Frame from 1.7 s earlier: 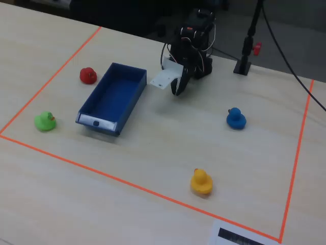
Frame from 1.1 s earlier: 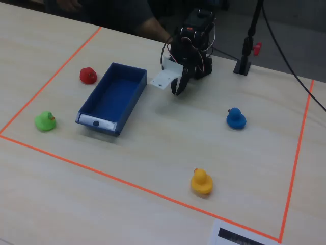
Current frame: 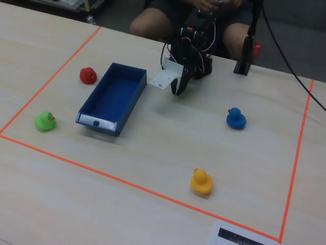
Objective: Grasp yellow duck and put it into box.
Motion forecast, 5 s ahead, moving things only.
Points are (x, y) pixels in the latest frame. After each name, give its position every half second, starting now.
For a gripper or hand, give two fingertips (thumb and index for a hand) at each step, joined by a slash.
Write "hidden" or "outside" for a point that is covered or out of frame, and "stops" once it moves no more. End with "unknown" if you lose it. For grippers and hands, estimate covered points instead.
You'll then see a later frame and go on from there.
human hand on the left: (220, 3)/(216, 9) (224, 25)/(222, 31) (228, 47)/(227, 54) outside outside outside outside outside outside (247, 32)/(244, 42) (242, 42)/(239, 51)
human hand on the right: (224, 2)/(227, 7) (230, 23)/(230, 29) (236, 44)/(234, 51) (238, 47)/(235, 54) (239, 50)/(236, 57) (235, 48)/(232, 54) (230, 49)/(234, 57) (230, 49)/(235, 57) (230, 51)/(235, 57) (235, 50)/(237, 57) (242, 46)/(240, 55)
gripper: (175, 96)/(176, 96) (176, 96)/(176, 96) (175, 97)/(175, 98) (163, 97)/(164, 97) (164, 97)/(173, 99) (177, 110)/(199, 113) (184, 131)/(207, 131) (189, 143)/(213, 142) (197, 149)/(220, 148) (183, 156)/(207, 156) (179, 163)/(203, 164)

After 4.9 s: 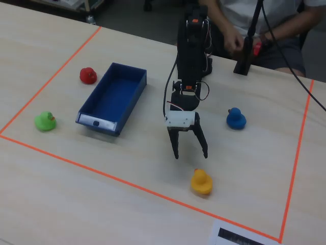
yellow rubber duck: (202, 182) (202, 182) (202, 182) (199, 182) (194, 180) (178, 153) (135, 96) (107, 65) (109, 77) (116, 90) (117, 90)
human hand on the left: (242, 42)/(239, 51) outside outside outside (216, 27)/(212, 34) outside (226, 50)/(224, 57) (240, 53)/(238, 60) stops
human hand on the right: (243, 45)/(240, 55) (236, 50)/(238, 56) (229, 54)/(235, 58) (229, 53)/(235, 58) (229, 54)/(235, 58) (230, 54)/(235, 58) (234, 51)/(238, 58) (240, 48)/(241, 57) stops
gripper: (178, 160)/(202, 162) (179, 173)/(202, 175) (189, 179)/(213, 179) (184, 185)/(205, 186) (188, 186)/(192, 186) (174, 161)/(177, 161) (120, 87)/(123, 88) (96, 49)/(97, 50) (104, 76)/(105, 78) (105, 86)/(108, 90) (101, 84)/(110, 93)

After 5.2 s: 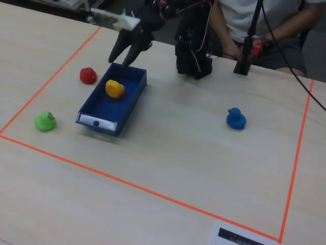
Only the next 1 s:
gripper: (109, 64)/(119, 67) (173, 97)/(173, 97) (175, 98)/(175, 98)

